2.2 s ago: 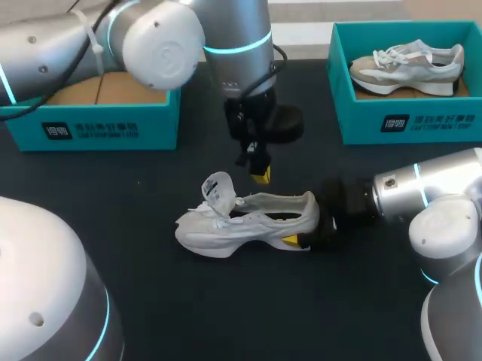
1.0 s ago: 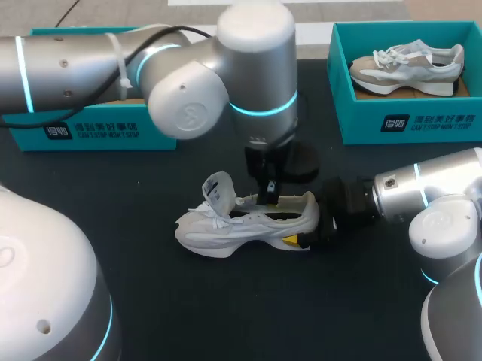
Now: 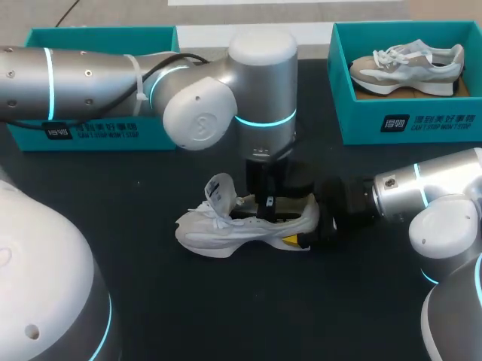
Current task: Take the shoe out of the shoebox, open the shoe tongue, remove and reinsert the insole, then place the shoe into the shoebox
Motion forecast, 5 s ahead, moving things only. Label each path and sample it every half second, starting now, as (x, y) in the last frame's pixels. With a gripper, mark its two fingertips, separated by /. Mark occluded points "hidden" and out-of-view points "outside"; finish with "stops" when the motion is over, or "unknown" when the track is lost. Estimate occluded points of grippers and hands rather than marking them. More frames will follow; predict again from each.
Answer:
blue and black insole: (250, 223) (250, 223) (250, 223) (250, 223) (250, 223) (250, 221) (249, 218) (249, 213) (257, 208) (267, 204) (270, 203)
robot's left gripper: (268, 229)/(268, 229) (266, 232)/(266, 236) (268, 229)/(265, 238) (267, 233)/(266, 238) (265, 229)/(265, 230) (262, 225)/(262, 226) (257, 217)/(257, 218) (255, 208)/(255, 210) (270, 197)/(270, 198) (290, 192)/(290, 199) (290, 189)/(291, 206)

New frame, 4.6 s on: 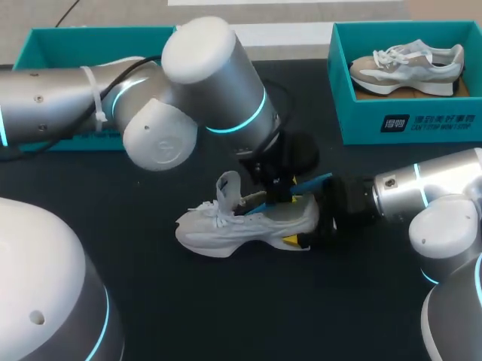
blue and black insole: (270, 203) (270, 203) (270, 203) (270, 202) (274, 196) (279, 170) (283, 144) (290, 122) (292, 117) (281, 108) (284, 101)
robot's left gripper: (292, 191)/(291, 202) (288, 188)/(291, 204) (291, 186)/(295, 201) (292, 193)/(294, 198) (297, 192)/(297, 194) (304, 178)/(304, 180) (301, 142)/(301, 144) (312, 108)/(312, 110) (315, 109)/(315, 110) (297, 87)/(297, 87) (295, 67)/(295, 67)

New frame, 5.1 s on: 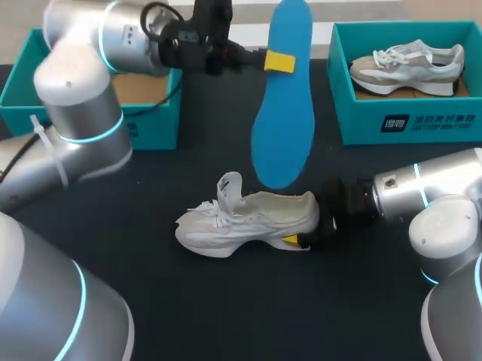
blue and black insole: (285, 99) (288, 104) (283, 95) (288, 101) (298, 117) (305, 131) (307, 136) stops
robot's left gripper: (294, 68)/(294, 67) (297, 67)/(296, 66) (295, 49)/(294, 48) (301, 50)/(301, 49) (311, 70)/(311, 69) (317, 91)/(318, 90) stops

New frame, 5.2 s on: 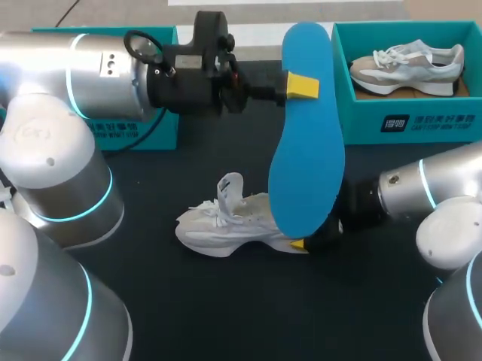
white sneaker: (247, 223) (247, 223) (247, 223) (247, 223) (247, 223) (247, 223) (247, 223) (247, 223) (246, 222) (244, 218) (242, 215)
robot's right gripper: (292, 248)/(294, 215) (300, 238)/(305, 206) (300, 237)/(307, 205) (300, 233)/(309, 199) (305, 228)/(316, 195) (301, 229)/(311, 195) (302, 231)/(312, 197) (297, 211)/(303, 178) (278, 219)/(284, 188) (274, 219)/(278, 205) (274, 215)/(275, 214)

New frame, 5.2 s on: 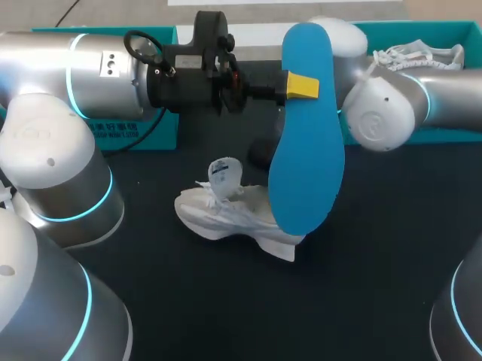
white sneaker: (241, 214) (250, 207) (259, 200) (267, 193) (264, 202) stops
robot's right gripper: (275, 215)/(276, 214) (284, 212)/(285, 211) (290, 211)/(291, 211) (290, 219)/(292, 219) (285, 227)/(286, 227) (284, 229)/(288, 229) (265, 211)/(295, 218) (278, 206)/(309, 218) (274, 188)/(299, 201) (308, 170)/(316, 188) (327, 145)/(329, 169)

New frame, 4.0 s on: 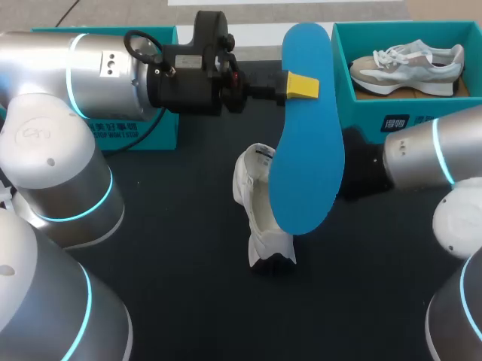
blue and black insole: (307, 135) (307, 135) (307, 135) (307, 135) (298, 128) (283, 117) (259, 100) (249, 98) (246, 103) (243, 126) (246, 142)
robot's left gripper: (318, 93)/(318, 92) (318, 93)/(318, 92) (318, 93)/(318, 92) (318, 93)/(318, 92) (316, 88)/(316, 87) (286, 103)/(286, 104) (265, 97)/(264, 99) (252, 100)/(252, 103) (252, 110)/(252, 113) (243, 142)/(244, 144) (247, 161)/(248, 162)
robot's right gripper: (274, 188)/(299, 201) (308, 170)/(316, 188) (327, 145)/(329, 169) stops

